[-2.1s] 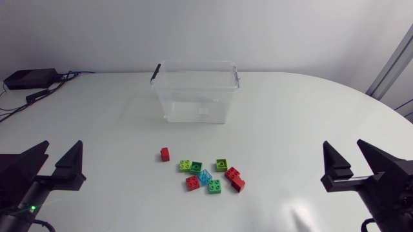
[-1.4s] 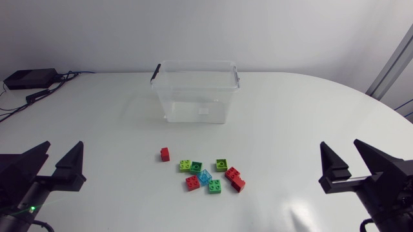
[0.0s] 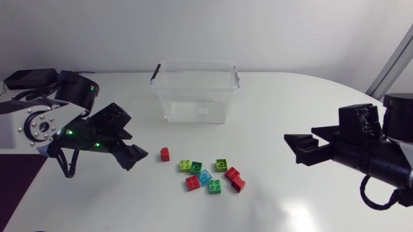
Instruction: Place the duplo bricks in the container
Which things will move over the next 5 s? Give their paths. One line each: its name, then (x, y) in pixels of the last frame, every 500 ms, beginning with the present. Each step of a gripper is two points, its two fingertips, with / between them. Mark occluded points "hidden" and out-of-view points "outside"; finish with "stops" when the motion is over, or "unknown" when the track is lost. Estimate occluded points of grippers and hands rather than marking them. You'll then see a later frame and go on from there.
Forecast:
red duplo brick: (165, 154) (165, 154) (165, 154) (165, 156) (165, 155) (164, 146) (165, 117) (166, 84) (171, 84) (173, 112) (172, 116)
red duplo brick: (238, 184) (238, 184) (238, 184) (238, 184) (238, 184) (238, 184) (236, 185) (234, 185) (239, 175) (244, 142) (240, 107)
robot's left gripper: (132, 142)/(148, 161) (149, 148)/(155, 170) (161, 149)/(164, 170) (166, 156)/(167, 170) (169, 160)/(169, 168) (167, 149)/(167, 158) (166, 110)/(168, 118) (166, 71)/(171, 77) (168, 69)/(176, 76) (165, 65)/(180, 78) (161, 69)/(177, 87)
robot's right gripper: (283, 138)/(312, 131) (269, 145)/(296, 135) (257, 157)/(281, 143) (249, 173)/(270, 155) (241, 178)/(260, 159) (236, 188)/(253, 169) (238, 194)/(249, 181) (236, 192)/(240, 186) (241, 185)/(245, 179) (243, 156)/(248, 151) (240, 110)/(246, 107)

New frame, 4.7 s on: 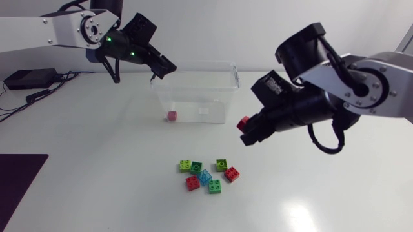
red duplo brick: (245, 124) (237, 96) (231, 82) (224, 83) (214, 108) (211, 105) (208, 103) stops
lime green duplo brick: (185, 166) (185, 166) (185, 166) (185, 166) (185, 166) (185, 165) (185, 165) (182, 158) (177, 138) (170, 110) (164, 94)
robot's left gripper: (161, 60)/(178, 74) (164, 93)/(177, 115) (170, 140)/(177, 166) (169, 148)/(176, 174) (171, 151)/(177, 179) (177, 160)/(179, 187) (182, 157)/(184, 180) (183, 165)/(184, 175) (175, 139)/(176, 148) (166, 103)/(170, 112) (159, 82)/(165, 91)
robot's right gripper: (244, 135)/(250, 130) (237, 101)/(243, 98) (228, 82)/(233, 79) (224, 77)/(229, 75) (218, 80)/(238, 72) (229, 95)/(255, 83) (239, 157)/(261, 141) (229, 177)/(249, 160) (228, 185)/(247, 168) (225, 182)/(241, 167) (231, 179)/(237, 173)

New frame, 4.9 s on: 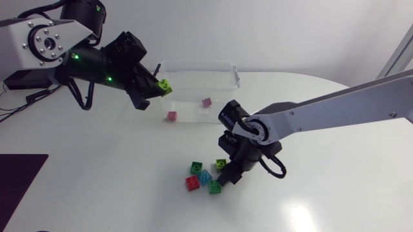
red duplo brick: hidden hidden (240, 137) (239, 101) (233, 83) (225, 83) (215, 108) (206, 108) stops
lime green duplo brick: (164, 87) (164, 121) (164, 159) (161, 183) (162, 186) (162, 188) (162, 188) (162, 188) (161, 170) (161, 96) (170, 69)
robot's left gripper: (160, 90)/(165, 98) (162, 61)/(172, 71) (165, 70)/(179, 83) (146, 75)/(163, 92) (144, 127)/(155, 151) (152, 163)/(158, 192) (156, 176)/(160, 205) (160, 186)/(162, 202) (160, 177)/(162, 187) (161, 96)/(166, 104) (169, 70)/(175, 76)
robot's right gripper: (230, 180)/(239, 172) (235, 169)/(242, 163) (241, 147)/(249, 141) (239, 91)/(248, 87) (227, 79)/(235, 76) (223, 77)/(234, 73) (222, 81)/(244, 72) (230, 129)/(253, 115) (225, 162)/(245, 146) (218, 165)/(239, 152) (215, 170)/(235, 157)

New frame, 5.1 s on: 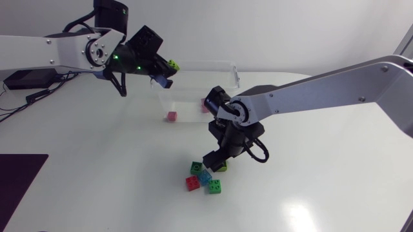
lime green duplo brick: (172, 66) (171, 70) (172, 90) (189, 106) (201, 111) stops
lime green duplo brick: (221, 165) (221, 165) (221, 165) (226, 165) (231, 143) (233, 97) (229, 82) (221, 98) (208, 112) stops
red duplo brick: (192, 183) (192, 183) (192, 183) (192, 183) (192, 183) (192, 183) (192, 183) (192, 183) (192, 183) (192, 183) (186, 169)
robot's left gripper: (170, 70)/(176, 76) (168, 76)/(174, 81) (167, 69)/(176, 77) (163, 62)/(179, 76) (158, 58)/(176, 75) (166, 116)/(177, 140) (176, 153)/(182, 182) (176, 160)/(180, 190) (179, 162)/(183, 192) (181, 170)/(186, 198) (188, 172)/(193, 196)
robot's right gripper: (215, 170)/(235, 157) (215, 173)/(234, 161) (214, 170)/(230, 160) (220, 167)/(228, 162) (229, 149)/(237, 146) (227, 88)/(236, 86) (219, 75)/(228, 73) (218, 79)/(233, 76) (226, 81)/(251, 76) (233, 127)/(258, 118) (226, 155)/(249, 142)

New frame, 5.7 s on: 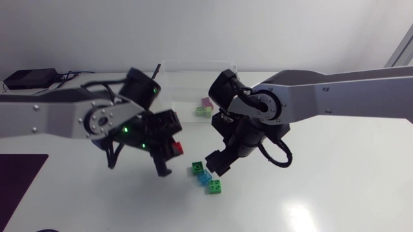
red duplo brick: (176, 149) (172, 95) (172, 67) (177, 75) (196, 115) stops
green duplo brick: (215, 186) (215, 186) (215, 186) (215, 186) hidden (215, 186) (215, 186) (215, 185) (219, 177) (231, 138) (225, 110)
robot's left gripper: (175, 149)/(178, 159) (170, 89)/(175, 96) (167, 64)/(173, 70) (167, 64)/(178, 74) (151, 47)/(170, 64) (128, 61)/(149, 81) (121, 65)/(142, 88) (114, 70)/(135, 95) (125, 99)/(142, 128) (164, 133)/(175, 162) (180, 146)/(189, 173)
robot's right gripper: (217, 170)/(239, 154) (215, 171)/(236, 153) (215, 183)/(236, 163) (213, 189)/(235, 168) (207, 204)/(225, 178) (219, 205)/(227, 178) (219, 201)/(223, 176) (216, 199)/(218, 185) (223, 187)/(225, 177) (235, 143)/(240, 134) (224, 97)/(231, 91)

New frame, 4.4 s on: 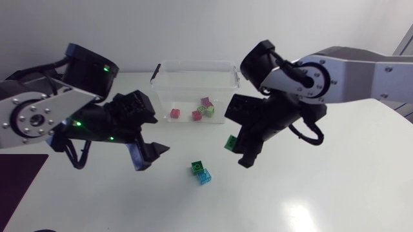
green duplo brick: (232, 144) (227, 115) (221, 87) (219, 72) (219, 89) (217, 113) stops
dark green duplo brick: (197, 168) (197, 168) (197, 168) (197, 168) (197, 168) (197, 168) (197, 167) (196, 165) (193, 153) (184, 108) (174, 63)
robot's left gripper: (157, 127)/(169, 156) (178, 145)/(188, 172) (183, 151)/(192, 177) (185, 152)/(195, 177) (186, 152)/(195, 178) (189, 160)/(195, 187) (192, 157)/(199, 183) (193, 164)/(196, 177) (189, 159)/(191, 168) (167, 88)/(172, 96) (171, 68)/(176, 74)
robot's right gripper: (235, 153)/(239, 144) (226, 98)/(233, 92) (221, 82)/(228, 77) (216, 74)/(223, 70) (214, 76)/(232, 67) (222, 76)/(243, 65) (232, 102)/(254, 88) (239, 116)/(261, 99) (241, 156)/(259, 132) (233, 167)/(249, 141) (222, 180)/(237, 154)

